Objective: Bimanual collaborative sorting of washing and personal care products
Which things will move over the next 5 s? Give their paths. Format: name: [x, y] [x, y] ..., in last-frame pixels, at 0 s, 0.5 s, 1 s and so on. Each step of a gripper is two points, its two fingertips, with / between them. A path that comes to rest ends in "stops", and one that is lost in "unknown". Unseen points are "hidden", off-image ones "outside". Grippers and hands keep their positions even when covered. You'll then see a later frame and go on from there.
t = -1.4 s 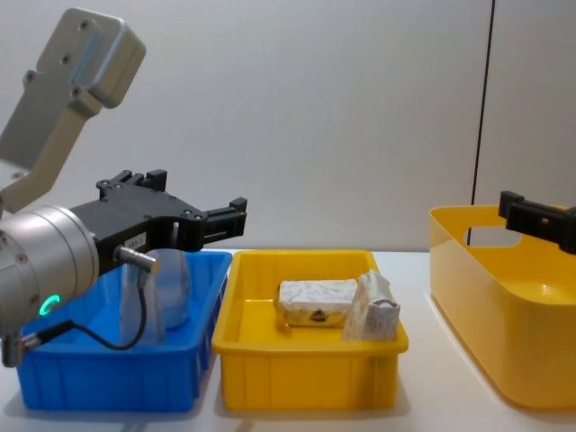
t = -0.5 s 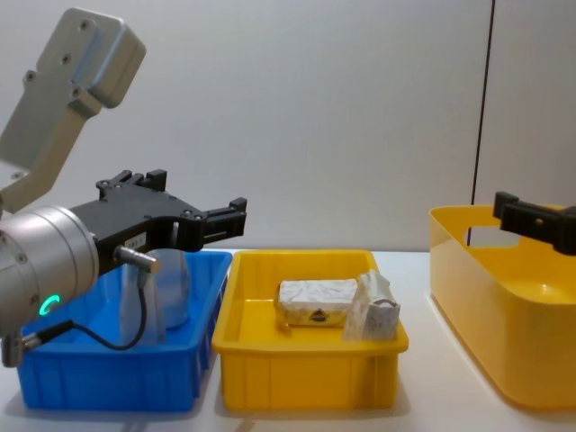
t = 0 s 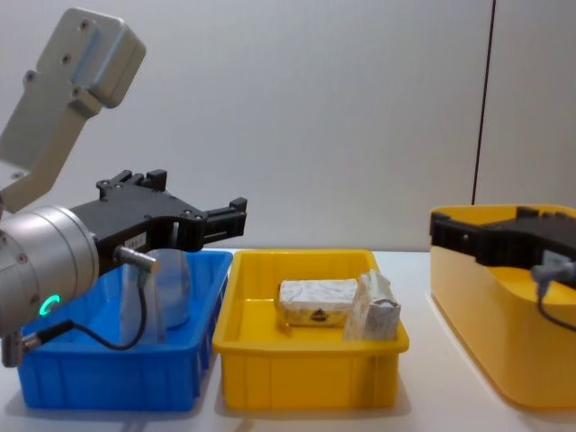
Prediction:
white tissue pack: [371, 311] [371, 311] [371, 311] [371, 311] [371, 311] [360, 311] [359, 303] [357, 295] [395, 230] [440, 178] [517, 175]
right gripper: [437, 223]/[526, 216] [396, 245]/[477, 240] [354, 267]/[429, 264] [331, 284]/[401, 280] [320, 297]/[386, 292] [324, 301]/[366, 297] [332, 289]/[363, 286] [340, 277]/[359, 274] [379, 212]/[397, 209] [425, 158]/[442, 156] [500, 154]/[517, 152]

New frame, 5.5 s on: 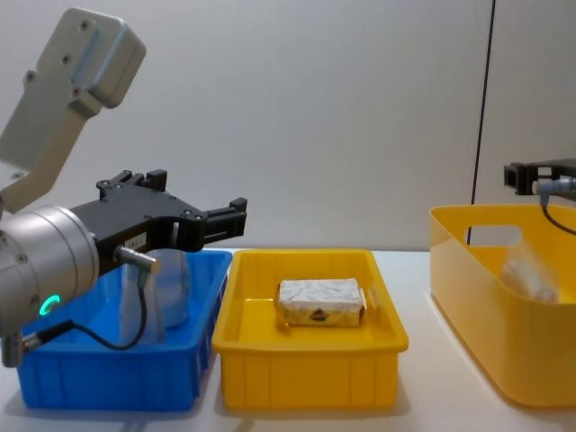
white tissue pack: [528, 278] [511, 297] stops
blue and white cleanser tube: [140, 283] [140, 283] [140, 283] [140, 283] [140, 283] [140, 283] [136, 280] [135, 271] [136, 258] [151, 186] [210, 122]
left gripper: [157, 178]/[239, 207] [157, 178]/[239, 207] [149, 182]/[230, 211] [119, 197]/[200, 227] [99, 222]/[179, 247] [93, 246]/[171, 264] [115, 265]/[161, 275] [127, 264]/[156, 270] [133, 249]/[153, 253] [148, 177]/[169, 181] [211, 118]/[229, 121]
right gripper: [509, 175]/[551, 172] [491, 175]/[565, 172] [475, 159]/[553, 153] [469, 152]/[559, 141] stops

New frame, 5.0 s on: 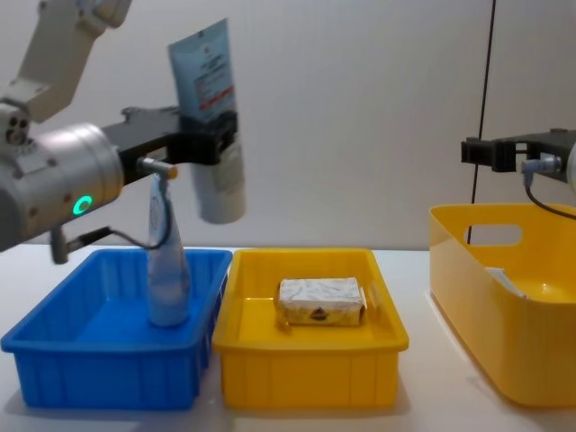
blue and white cleanser tube: [210, 122] [261, 105] [313, 87] [322, 85] [325, 84] [326, 84] [326, 84] [326, 84] [325, 86] [328, 88] [353, 85]
left gripper: [211, 118]/[229, 121] [264, 97]/[283, 101] [317, 76]/[336, 80] [325, 72]/[344, 77] [328, 71]/[347, 76] [328, 70]/[347, 75] [328, 70]/[347, 75] [328, 70]/[347, 75] [323, 69]/[353, 76] [310, 66]/[363, 78] [299, 63]/[369, 81]
right gripper: [467, 149]/[558, 138] [463, 150]/[554, 138] [460, 150]/[549, 138] [430, 151]/[511, 134] [379, 158]/[451, 130] [343, 162]/[408, 125] [328, 160]/[388, 123] [305, 159]/[363, 123] [303, 156]/[343, 130] [307, 149]/[339, 130] [339, 134]/[366, 121]

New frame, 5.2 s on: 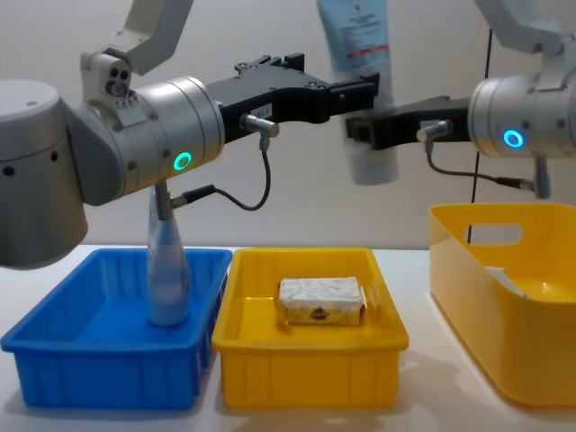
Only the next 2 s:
blue and white cleanser tube: [363, 85] [423, 98] [484, 128] [521, 225] [543, 283]
right gripper: [352, 128]/[377, 118] [411, 134]/[434, 128] [473, 158]/[494, 152] [513, 202]/[540, 196] [536, 229]/[567, 222]

